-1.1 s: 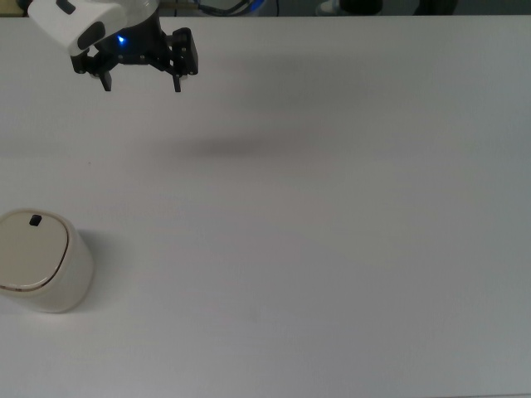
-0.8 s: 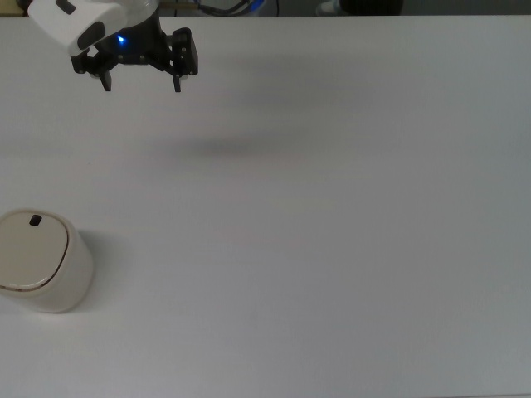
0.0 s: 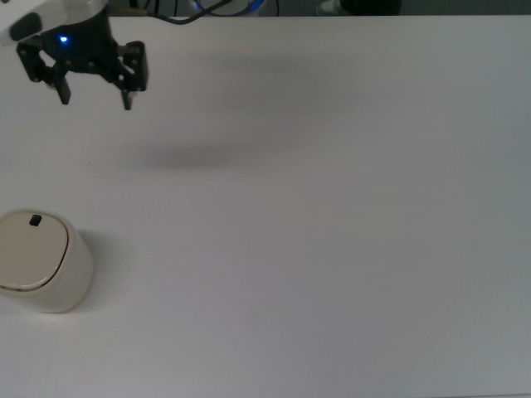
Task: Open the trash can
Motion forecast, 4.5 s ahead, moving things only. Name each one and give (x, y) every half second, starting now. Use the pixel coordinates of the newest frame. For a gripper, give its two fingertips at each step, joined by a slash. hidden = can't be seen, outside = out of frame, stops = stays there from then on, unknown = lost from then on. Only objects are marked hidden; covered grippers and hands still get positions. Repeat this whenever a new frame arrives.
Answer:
cream trash can lid: (27, 250) (27, 250) (27, 251) (18, 254) (8, 270) stops
gripper: (68, 98)/(129, 104) (42, 174)/(63, 177) (32, 231)/(32, 231) (17, 211)/(18, 211) (41, 146)/(70, 152) (98, 119)/(160, 123) (118, 118)/(182, 120) (134, 110)/(196, 110) stops

